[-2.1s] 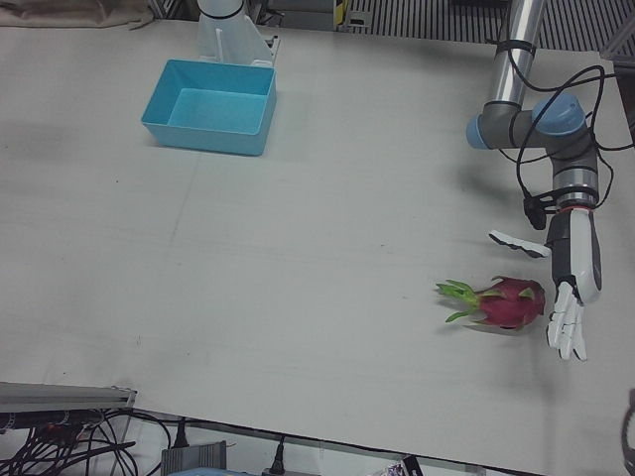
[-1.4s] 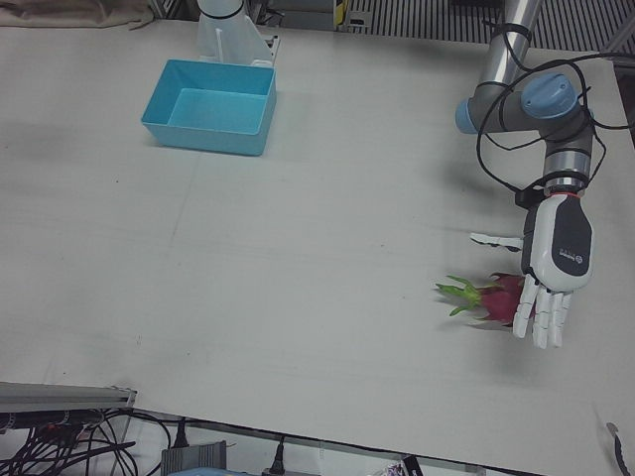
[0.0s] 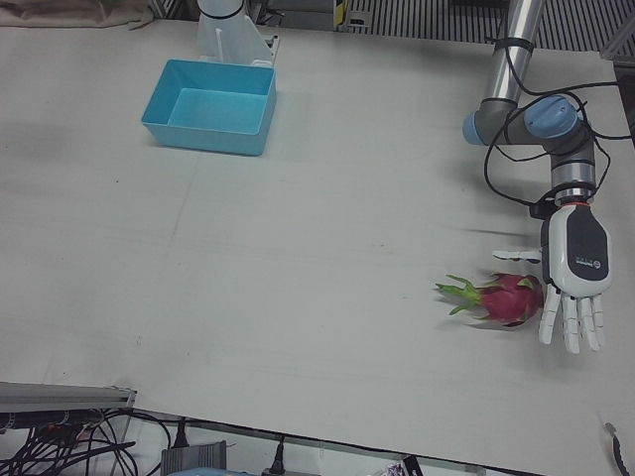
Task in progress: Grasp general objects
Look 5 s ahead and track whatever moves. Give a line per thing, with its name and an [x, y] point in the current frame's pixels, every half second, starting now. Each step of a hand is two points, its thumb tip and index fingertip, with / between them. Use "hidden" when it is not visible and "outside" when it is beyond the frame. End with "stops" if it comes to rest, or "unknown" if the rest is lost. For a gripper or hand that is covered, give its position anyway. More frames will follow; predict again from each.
dragon fruit: [498, 299] [497, 300] [495, 300] [499, 301] [499, 301] [499, 301] [500, 298] [500, 297] [499, 297] [497, 290] [495, 284]
five-fingered robot hand: [493, 254]/[545, 342] [476, 260]/[520, 347] [459, 267]/[495, 351] [463, 266]/[506, 351] [465, 265]/[509, 349] [467, 265]/[511, 347] [469, 273]/[501, 329] [474, 279]/[496, 324] [480, 284]/[493, 324] [476, 282]/[493, 319] [469, 279]/[492, 313]

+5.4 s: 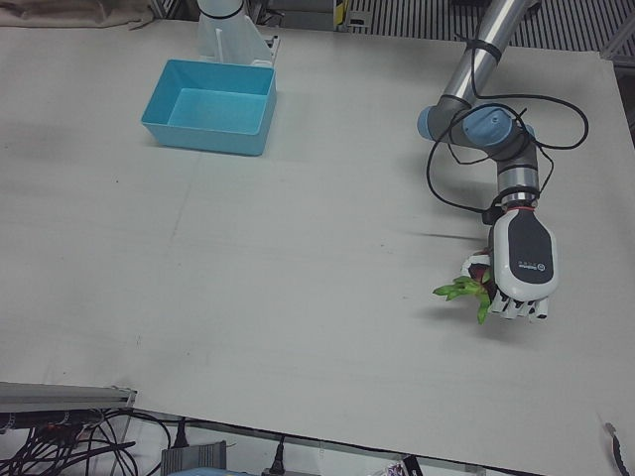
dragon fruit: [493, 279] [402, 241] [323, 204] [288, 164] [253, 124] [229, 88] [221, 58] [216, 42] hidden hidden hidden
five-fingered robot hand: [464, 277]/[492, 308] [379, 236]/[394, 270] [306, 195]/[309, 229] [277, 153]/[271, 183] [247, 111]/[233, 137] [226, 74]/[206, 98] [216, 44]/[194, 67] [206, 24]/[184, 45] [196, 14]/[176, 33] [187, 5]/[169, 20] [172, 0]/[147, 15]

